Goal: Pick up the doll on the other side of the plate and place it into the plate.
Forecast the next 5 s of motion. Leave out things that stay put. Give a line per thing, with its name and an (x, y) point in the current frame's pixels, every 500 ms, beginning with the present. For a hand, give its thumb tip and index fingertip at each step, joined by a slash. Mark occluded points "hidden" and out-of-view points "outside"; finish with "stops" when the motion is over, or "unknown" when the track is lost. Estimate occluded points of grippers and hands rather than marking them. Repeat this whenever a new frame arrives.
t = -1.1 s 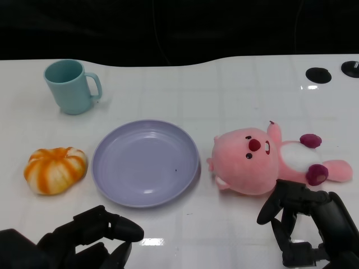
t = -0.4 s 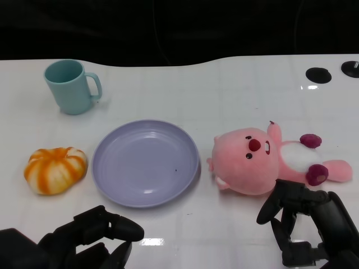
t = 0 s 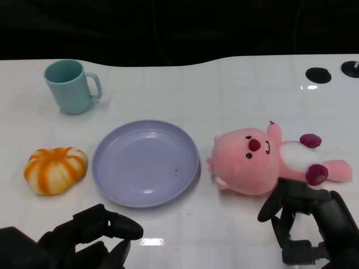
pink plush doll: (268, 161) (268, 161) (268, 161) (268, 158) (268, 154) (269, 148) (267, 144) (265, 141) (254, 132) (202, 129) (151, 140)
hand on the left: (128, 240)/(142, 233) (128, 242)/(141, 234) (128, 242)/(141, 234) (128, 242)/(141, 235) (128, 243)/(141, 235) (128, 243)/(140, 235) (130, 244)/(144, 236) (133, 244)/(147, 238) (134, 249)/(148, 242) (132, 254)/(147, 247) (136, 257)/(151, 249)
hand on the right: (273, 217)/(260, 220) (277, 178)/(266, 155) (286, 184)/(286, 121) (283, 174)/(283, 127) (281, 165)/(280, 132) (279, 154)/(278, 134) (277, 151)/(275, 127) (275, 148)/(271, 121) (266, 143)/(259, 109) (216, 140)/(205, 101) (164, 143)/(153, 108)

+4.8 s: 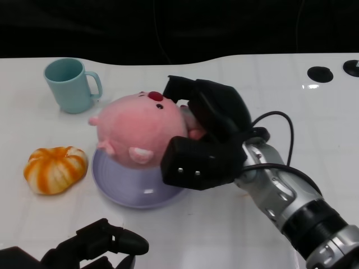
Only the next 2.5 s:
pink plush doll: (165, 132) (140, 149) (138, 161) stops
hand on the right: (179, 140)/(165, 101) (150, 147)/(139, 112) (142, 155)/(119, 99) (172, 170)/(154, 106) (211, 186)/(198, 133) (262, 205)/(248, 194)

